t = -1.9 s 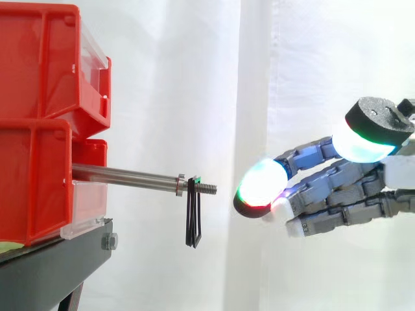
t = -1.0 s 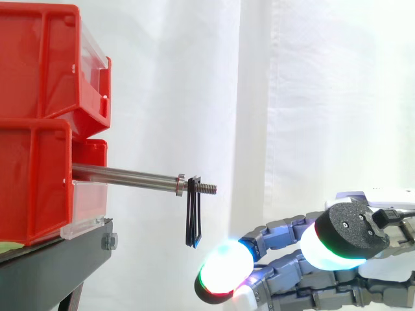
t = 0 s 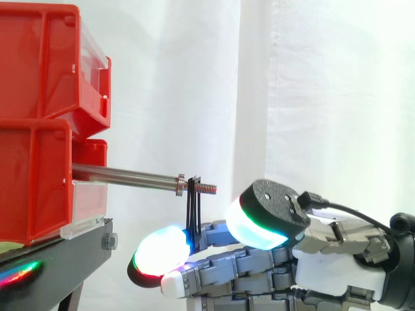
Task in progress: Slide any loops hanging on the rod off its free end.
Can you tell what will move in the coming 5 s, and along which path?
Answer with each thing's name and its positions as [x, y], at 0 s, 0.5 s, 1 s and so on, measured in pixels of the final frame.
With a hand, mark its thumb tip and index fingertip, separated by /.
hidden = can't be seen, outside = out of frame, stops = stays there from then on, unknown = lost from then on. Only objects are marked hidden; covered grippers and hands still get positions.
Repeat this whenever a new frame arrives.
black rectangular rubber loop: [190, 212] [190, 212] [190, 212] [190, 212] [190, 212] [190, 212] [190, 212] [190, 212] [190, 212] [191, 212] [202, 210]
black rectangular rubber loop: [193, 212] [193, 212] [193, 212] [193, 212] [193, 212] [193, 212] [193, 212] [193, 212] [193, 212] [193, 212] [204, 210]
black rectangular rubber loop: [197, 213] [197, 213] [197, 213] [197, 213] [197, 213] [197, 213] [197, 213] [197, 213] [197, 213] [198, 213] [207, 209]
five-fingered robot hand: [238, 227]/[153, 261] [235, 242]/[147, 277] [225, 232]/[139, 262] [199, 256]/[120, 280] [198, 244]/[117, 282] [204, 241]/[124, 288] [208, 251]/[131, 295] [216, 248]/[141, 289] [225, 242]/[150, 279] [230, 227]/[151, 251] [227, 229]/[174, 235]

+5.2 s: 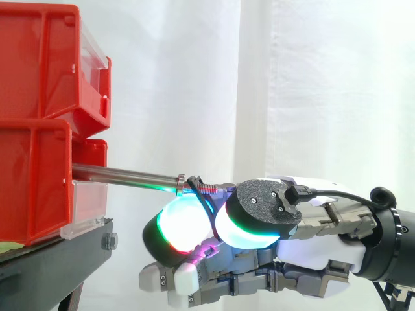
black rectangular rubber loop: [207, 209] [223, 209] [240, 203] [292, 197] [318, 188] [314, 176] [319, 162] [322, 159] [324, 161] [329, 162] [333, 164]
black rectangular rubber loop: [208, 209] [226, 209] [242, 203] [294, 197] [320, 188] [315, 175] [320, 161] [323, 157] [324, 159] [331, 160] [334, 162]
black rectangular rubber loop: [210, 208] [228, 210] [244, 204] [296, 196] [321, 186] [316, 174] [323, 156] [326, 153] [325, 158] [332, 158] [336, 159]
five-fingered robot hand: [226, 230]/[184, 229] [225, 231]/[194, 228] [243, 225]/[211, 224] [302, 213]/[273, 220] [333, 191]/[310, 210] [331, 164]/[315, 196] [334, 155]/[316, 181] [332, 152]/[317, 177] [333, 148]/[318, 177] [336, 146]/[319, 177] [324, 143]/[322, 177]

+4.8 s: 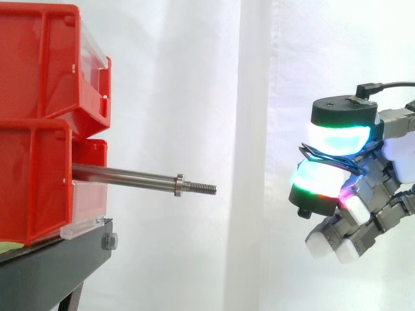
black rectangular rubber loop: [332, 163] [335, 165] [338, 168] [337, 163] [341, 159] [341, 162] [340, 165] [342, 163] [344, 166] [345, 163] [344, 159]
black rectangular rubber loop: [333, 161] [336, 163] [339, 165] [338, 161] [343, 156] [344, 159] [345, 163] [350, 164] [354, 169] [356, 166] [357, 163]
black rectangular rubber loop: [335, 159] [338, 161] [340, 162] [340, 158] [344, 151] [347, 152] [349, 151] [351, 146] stops
five-fingered robot hand: [323, 143]/[321, 177] [327, 144]/[323, 177] [331, 146]/[325, 177] [332, 143]/[324, 173] [328, 139]/[326, 170] [331, 139]/[324, 167] [334, 138]/[323, 166] [333, 135]/[325, 166] [337, 137]/[328, 167] [332, 135]/[329, 167] [328, 133]/[329, 166]

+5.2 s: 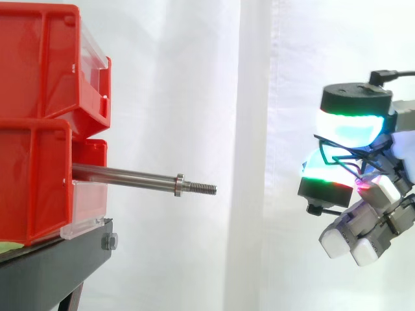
black rectangular rubber loop: [344, 159] [347, 168] [349, 174] [362, 243] [373, 298] hidden hidden hidden hidden hidden hidden
black rectangular rubber loop: [359, 165] [365, 174] [364, 180] [360, 209] [357, 232] hidden hidden hidden hidden hidden hidden
black rectangular rubber loop: [353, 146] [355, 146] [356, 148] [356, 143] [355, 141] [355, 150] [353, 157] [355, 149] [355, 155] [356, 164] [355, 162]
five-fingered robot hand: [331, 134]/[329, 166] [339, 132]/[331, 165] [333, 132]/[333, 164] [332, 130]/[333, 164] [331, 130]/[334, 163] [333, 132]/[333, 165] [335, 136]/[332, 167] [335, 135]/[333, 168] [338, 138]/[335, 169] stops

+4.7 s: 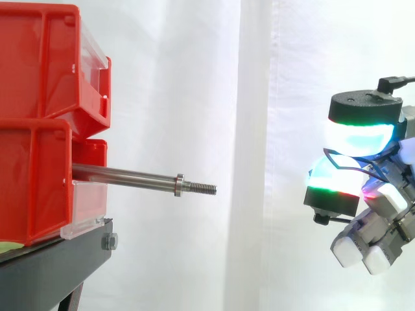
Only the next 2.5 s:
black rectangular rubber loop: [357, 165] [353, 161] [359, 180] [362, 191] stops
five-fingered robot hand: [341, 143]/[337, 173] [339, 139]/[333, 168] [348, 156]/[335, 186] [352, 168]/[340, 197] stops

